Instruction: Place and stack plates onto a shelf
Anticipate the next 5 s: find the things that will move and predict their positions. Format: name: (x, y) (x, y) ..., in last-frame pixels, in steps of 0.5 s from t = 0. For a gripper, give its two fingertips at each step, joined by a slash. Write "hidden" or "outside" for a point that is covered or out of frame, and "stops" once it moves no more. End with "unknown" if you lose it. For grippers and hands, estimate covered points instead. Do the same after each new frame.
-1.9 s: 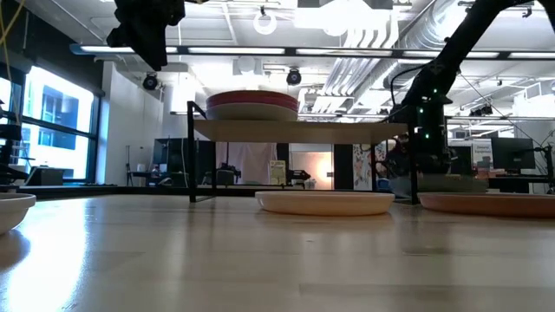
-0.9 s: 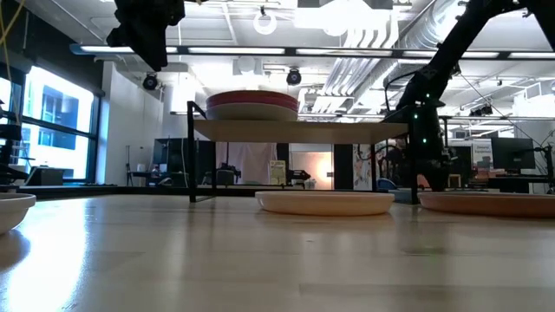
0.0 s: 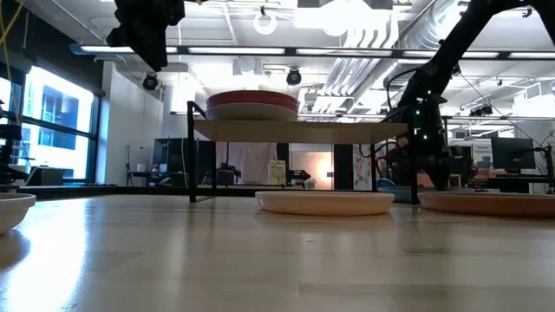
teal plate: (426, 194) (421, 190) (427, 180) (430, 167) (429, 152) (428, 138) (424, 131) (411, 113) (390, 92) (369, 81) (354, 89)
robot's right gripper: (441, 193)/(441, 193) (438, 182)/(438, 182) (440, 165)/(440, 165) (449, 141)/(449, 141) (446, 125)/(446, 125) (445, 106)/(445, 106) (444, 104)/(444, 104) (433, 86)/(433, 86) (422, 70)/(422, 70) (396, 68)/(396, 68) (381, 77)/(381, 77)

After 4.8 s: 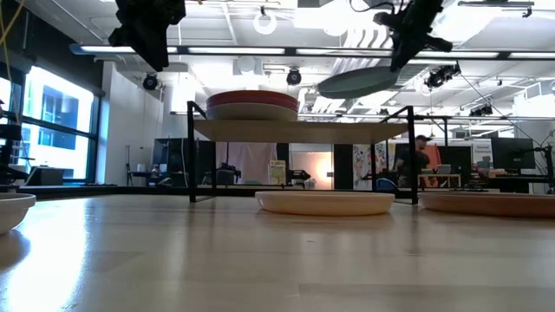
teal plate: (358, 82) (349, 100) (341, 114) (340, 114) (339, 114) (338, 112) (340, 119) stops
robot's left gripper: (161, 71)/(166, 68) (161, 71)/(166, 68) (161, 71)/(166, 68) (161, 71)/(166, 68) (161, 71)/(166, 68) (161, 71)/(166, 68) (161, 71)/(166, 68) (162, 71)/(166, 68) (207, 69)/(209, 64) (252, 95)/(250, 92) (264, 160)/(259, 161)
robot's right gripper: (391, 72)/(391, 72) (375, 93)/(375, 93) (371, 113)/(371, 113) (367, 117)/(367, 117) (366, 117)/(366, 117) (367, 117)/(367, 117) (368, 118)/(369, 118) (361, 110)/(368, 113) (371, 70)/(377, 76) (386, 47)/(391, 55) (402, 29)/(406, 38)

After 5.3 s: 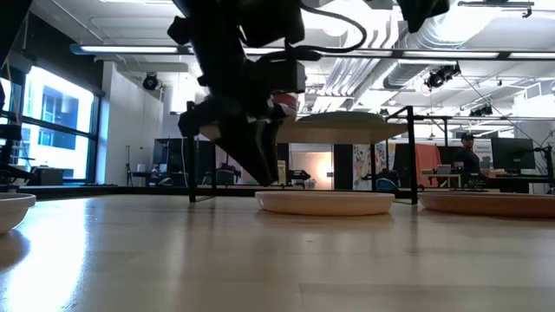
peach plate: (324, 202) (324, 202) (313, 201) (305, 169) (299, 125) (292, 81) (291, 71) (293, 74) (296, 75) (303, 74) (309, 72)
robot's left gripper: (272, 179)/(266, 182) (276, 186)/(269, 190) (270, 207)/(264, 212) (260, 193)/(260, 193) (255, 114)/(255, 114) (255, 79)/(255, 79) (258, 83)/(258, 83) (259, 84)/(259, 84) (261, 89)/(259, 90) (250, 101)/(245, 102) (239, 59)/(233, 55)
robot's right gripper: (408, 22)/(413, 31) (410, 21)/(414, 30) (409, 22)/(413, 31) (401, 32)/(407, 39) (362, 39)/(369, 46) (339, 53)/(347, 59) (334, 68)/(342, 74) (341, 81)/(342, 82) (341, 82)/(341, 82) (341, 82)/(341, 82) (349, 85)/(349, 85)

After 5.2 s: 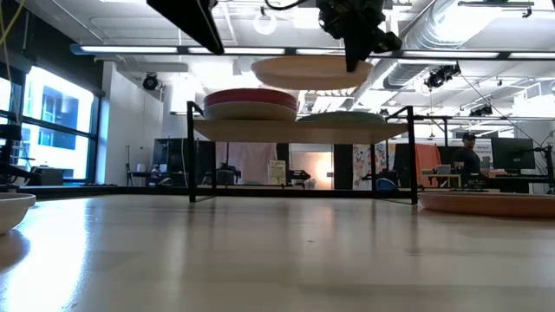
peach plate: (312, 72) (325, 60) (343, 83) (344, 101) (341, 109) (343, 113) stops
robot's left gripper: (223, 54)/(217, 51) (220, 59)/(218, 60) (222, 71)/(222, 73) (222, 75)/(223, 77) (222, 75)/(223, 77) (222, 75)/(223, 77) (222, 75)/(223, 77) (222, 75)/(223, 76) (222, 75)/(223, 77) (222, 77)/(223, 78) (220, 79)/(221, 81)
robot's right gripper: (351, 72)/(351, 72) (355, 57)/(355, 57) (376, 84)/(376, 84) (376, 109)/(376, 109) (373, 113)/(373, 113) (372, 114)/(372, 115) (373, 117)/(374, 117) (369, 115)/(375, 119) (375, 115)/(381, 118) (371, 112)/(378, 116) (380, 106)/(387, 110)

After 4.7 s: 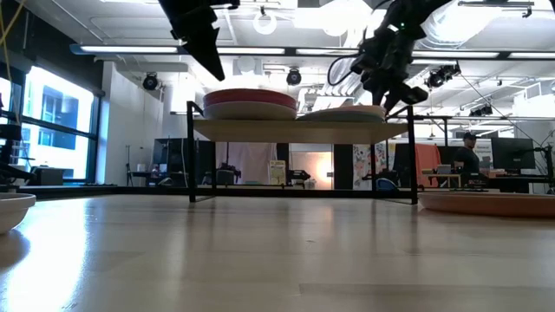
terracotta orange plate: (493, 205) (493, 205) (493, 205) (493, 205) (493, 205) (493, 205) (493, 205) (493, 205) (497, 195) (492, 173) (440, 125)
robot's left gripper: (221, 78)/(223, 79) (209, 85)/(209, 86) (180, 94)/(182, 93) (145, 95)/(145, 94) (84, 123)/(80, 126) (78, 121)/(72, 124) (78, 121)/(73, 124) (79, 122)/(74, 124) (86, 123)/(82, 125) stops
robot's right gripper: (375, 112)/(381, 116) (386, 93)/(392, 98) (400, 65)/(406, 70) (407, 50)/(413, 55) (412, 43)/(419, 48) (457, 138)/(463, 139) (466, 184)/(473, 184) (471, 205)/(477, 205) (485, 214)/(486, 214) (487, 150)/(487, 151) (439, 24)/(439, 24)

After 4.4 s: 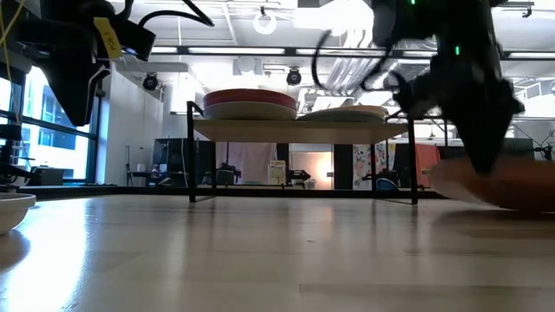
terracotta orange plate: (503, 183) (451, 135) (398, 86) (354, 55) (345, 90) (344, 102) (345, 104) (345, 108) stops
robot's left gripper: (86, 123)/(82, 125) (87, 123)/(82, 125) (93, 125)/(90, 127) (116, 131)/(116, 133) (125, 134)/(127, 136) (134, 136)/(138, 138) stops
robot's right gripper: (485, 175)/(485, 175) (453, 44)/(453, 44) outside (360, 38)/(360, 38) (359, 83)/(359, 83) (362, 97)/(362, 97) (363, 104)/(363, 104) (362, 110)/(362, 110) (366, 107)/(363, 107) (363, 104)/(361, 103) (338, 100)/(338, 100)

